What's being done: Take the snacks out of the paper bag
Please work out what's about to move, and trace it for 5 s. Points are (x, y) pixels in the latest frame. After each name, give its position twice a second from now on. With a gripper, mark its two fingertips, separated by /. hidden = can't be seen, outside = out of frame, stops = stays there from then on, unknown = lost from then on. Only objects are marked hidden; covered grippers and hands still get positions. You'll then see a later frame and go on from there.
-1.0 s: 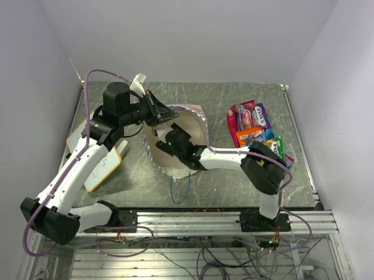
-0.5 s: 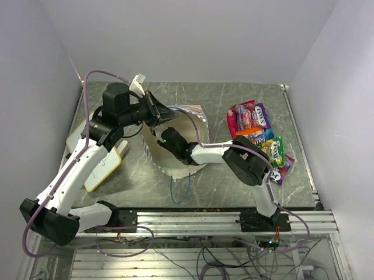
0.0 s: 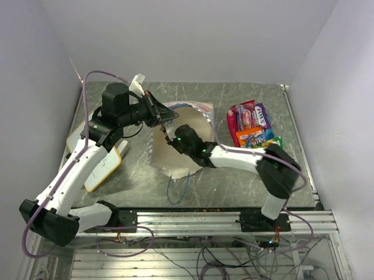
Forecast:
blue checkered paper bag: (179, 139) (196, 133) (191, 137) (172, 146) (176, 141) (186, 130) (170, 129) stops
small red snack packet: hidden (172, 150) (171, 148) (179, 141) (195, 122) (215, 96) (238, 86) hidden hidden (255, 124) (255, 124)
robot's left gripper: (177, 115)/(177, 115) (179, 114)/(179, 114) (181, 103)/(181, 103) (180, 103)/(180, 103) (185, 94)/(185, 94) (171, 84)/(171, 84) (147, 106)/(147, 106) (134, 115)/(144, 106) (119, 118)/(136, 107) (101, 121)/(122, 112) (105, 115)/(129, 116)
robot's right gripper: (174, 141)/(177, 138) (177, 155)/(179, 152) (167, 156)/(168, 153) (170, 150)/(171, 148) (197, 124)/(199, 122) (214, 101)/(216, 100) (230, 86)/(232, 86) (257, 115)/(258, 116) (254, 129)/(260, 130) (232, 117)/(254, 119) (254, 101)/(278, 106)

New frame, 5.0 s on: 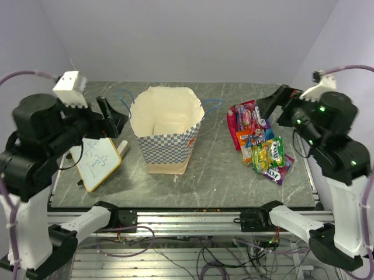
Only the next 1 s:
robot's right gripper: (257, 100)/(281, 105) (265, 103)/(289, 109) (265, 98)/(290, 104)

